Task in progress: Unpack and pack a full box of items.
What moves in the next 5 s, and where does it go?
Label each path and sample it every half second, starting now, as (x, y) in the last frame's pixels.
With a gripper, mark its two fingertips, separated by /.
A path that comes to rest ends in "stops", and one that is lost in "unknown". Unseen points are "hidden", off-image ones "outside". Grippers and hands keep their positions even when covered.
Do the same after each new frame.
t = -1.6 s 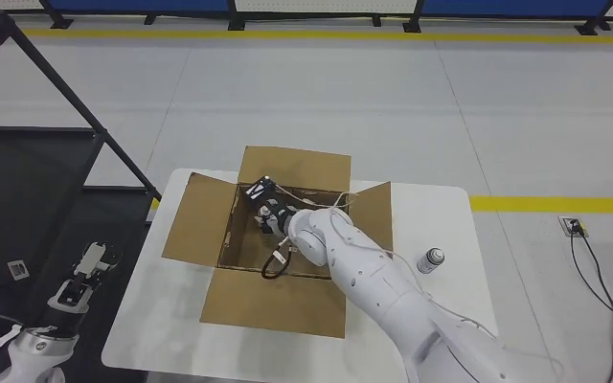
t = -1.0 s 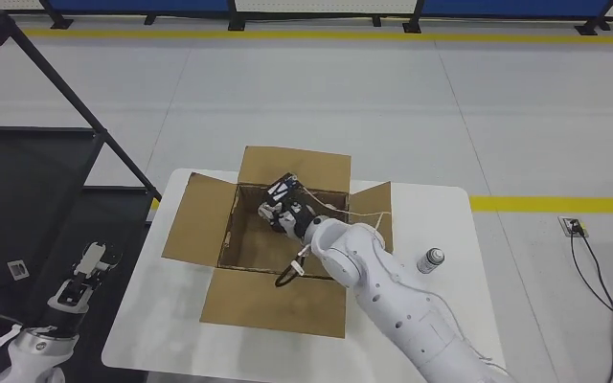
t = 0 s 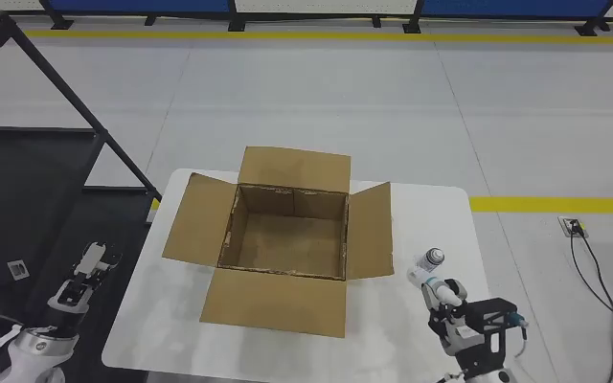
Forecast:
white spray bottle: (434, 286) (435, 295) (437, 304) (406, 301) stops
robot's left gripper: (108, 245)/(97, 246) (108, 245)/(97, 246) (108, 245)/(97, 246) (108, 245)/(97, 246) (108, 245)/(97, 246) (108, 245)/(97, 246) (104, 254)/(100, 250) (105, 254)/(102, 252) (126, 262)/(138, 257) (152, 253)/(165, 241) (172, 250)/(182, 239)
robot's right gripper: (424, 283)/(437, 281) (421, 295)/(430, 295) (405, 293)/(439, 293) (399, 296)/(447, 295) (395, 297)/(444, 290) (394, 285)/(441, 279) (390, 264)/(416, 257) (390, 264)/(416, 258) (403, 265)/(429, 252) (406, 262)/(432, 248) (412, 262)/(437, 249)

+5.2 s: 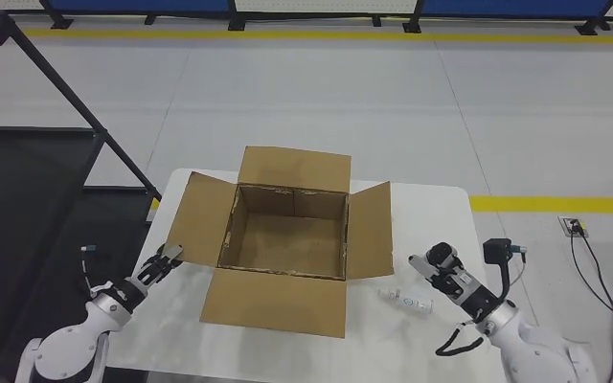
robot's left gripper: (178, 247)/(182, 243) (172, 250)/(172, 250) (161, 262)/(170, 248) (160, 263)/(169, 249) (152, 279)/(160, 263) (151, 280)/(160, 264) (133, 273)/(127, 259) stops
robot's right gripper: (409, 260)/(435, 248) (404, 264)/(435, 251) (400, 288)/(437, 262) (400, 288)/(437, 262) (399, 324)/(432, 275) (400, 324)/(433, 276) (399, 328)/(428, 270) (404, 325)/(428, 274) (408, 326)/(430, 279) (405, 314)/(418, 288) (408, 306)/(414, 293)

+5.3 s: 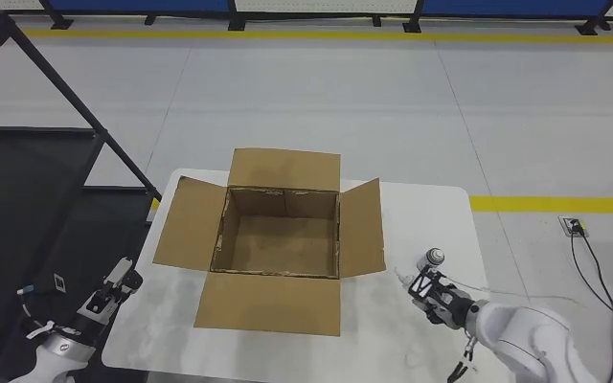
white spray bottle: (418, 288) (403, 236) (304, 203) (275, 207) (274, 210) (277, 219) (280, 228) hidden hidden hidden (282, 255)
robot's right gripper: (413, 301)/(422, 288) (398, 247)/(413, 235) (287, 203)/(301, 192) (267, 219)/(280, 208) (267, 219)/(280, 208) (269, 221)/(282, 210) (273, 240)/(285, 231) (271, 250)/(283, 243) (275, 257)/(287, 252) (265, 259)/(293, 248) (244, 247)/(291, 226)

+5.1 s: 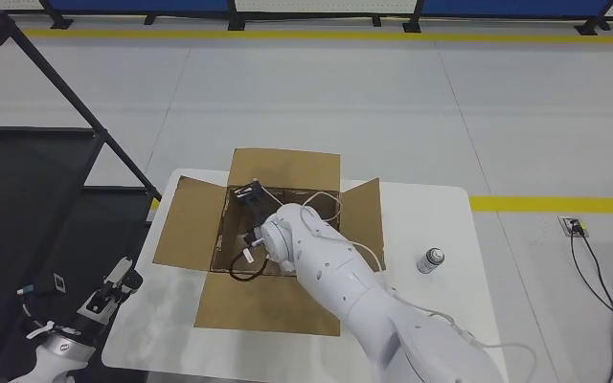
aerosol can: (430, 260) (430, 260) (430, 260) (430, 260) (430, 260) (430, 255) (429, 230) (428, 205) (318, 192) (292, 215) (293, 227)
robot's left gripper: (133, 273)/(126, 259) (133, 273)/(126, 259) (135, 275)/(130, 261) (147, 277)/(148, 264) (136, 271)/(135, 256) stops
robot's right gripper: (235, 242)/(282, 219) (219, 223)/(268, 197) (208, 221)/(256, 194) (250, 228)/(305, 195) (400, 240)/(464, 245) (415, 256)/(466, 274) (417, 252)/(442, 260) (424, 211)/(439, 215) (294, 182)/(310, 176) (279, 221)/(291, 215) (277, 231)/(299, 222)

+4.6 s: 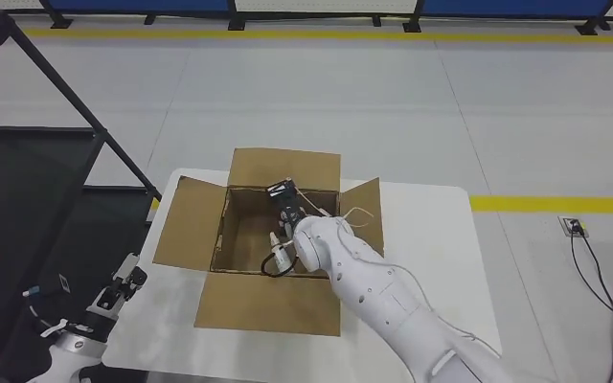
robot's left gripper: (135, 270)/(134, 255) (135, 270)/(134, 255) (135, 270)/(134, 255) (135, 270)/(134, 255) (146, 261)/(161, 247) (170, 255)/(188, 251) (193, 258)/(215, 260) (208, 261)/(233, 266) (214, 259)/(240, 262) (218, 257)/(243, 260) (223, 258)/(251, 259)
robot's right gripper: (282, 223)/(294, 217) (275, 232)/(300, 221) (257, 226)/(303, 207) (243, 217)/(294, 197) (262, 191)/(312, 184) (359, 186)/(384, 201) (375, 187)/(395, 203) (330, 202)/(353, 210) (276, 198)/(310, 203) (265, 196)/(303, 202) (263, 197)/(305, 202)

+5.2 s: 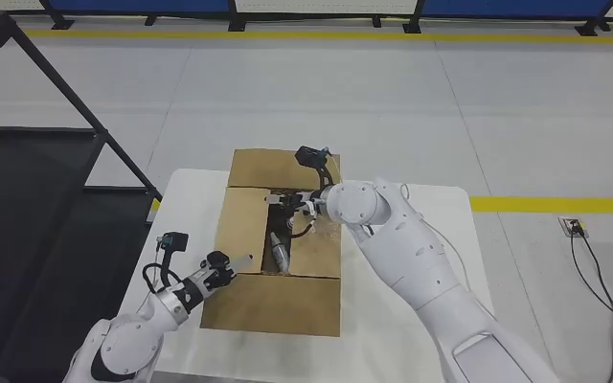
robot's left gripper: (223, 257)/(252, 257) (218, 250)/(244, 250) (203, 247)/(226, 248) (198, 253)/(221, 253) (189, 254)/(210, 253) (190, 253)/(209, 253) (196, 257)/(218, 259) (202, 259)/(226, 263) (206, 262)/(231, 267) (208, 263)/(234, 268) (209, 264)/(236, 269)
robot's right gripper: (263, 198)/(306, 203) (267, 181)/(308, 188) (333, 159)/(367, 178) (356, 169)/(386, 200) (360, 175)/(376, 193) (368, 185)/(369, 186) (377, 190)/(377, 190) (382, 206)/(382, 206) (391, 217)/(391, 217) (385, 227)/(385, 227) (384, 233)/(384, 233)

